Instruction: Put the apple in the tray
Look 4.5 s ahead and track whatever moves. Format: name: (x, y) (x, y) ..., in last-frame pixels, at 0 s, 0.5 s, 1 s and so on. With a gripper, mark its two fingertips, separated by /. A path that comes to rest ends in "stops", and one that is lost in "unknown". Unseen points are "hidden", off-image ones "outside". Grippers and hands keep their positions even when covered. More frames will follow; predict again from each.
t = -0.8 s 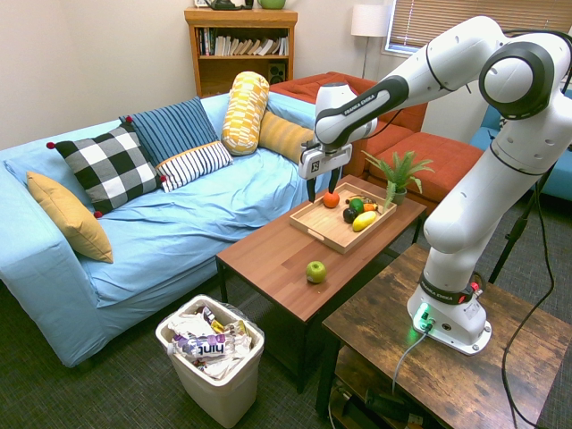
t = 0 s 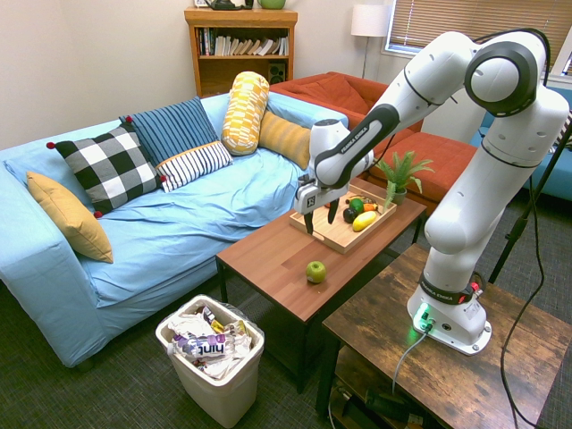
green apple: (316, 272) (316, 272) (316, 272) (316, 272) (314, 263) (314, 233) (322, 212) (323, 217) (323, 223) (324, 224)
robot gripper: (310, 234)/(330, 223) (309, 251)/(329, 241) (308, 268)/(328, 258) (307, 282)/(327, 272) (306, 272)/(323, 263) (306, 241)/(324, 233) (313, 218)/(331, 213) (314, 223)/(332, 219) (314, 228)/(332, 225) (314, 229)/(333, 226)

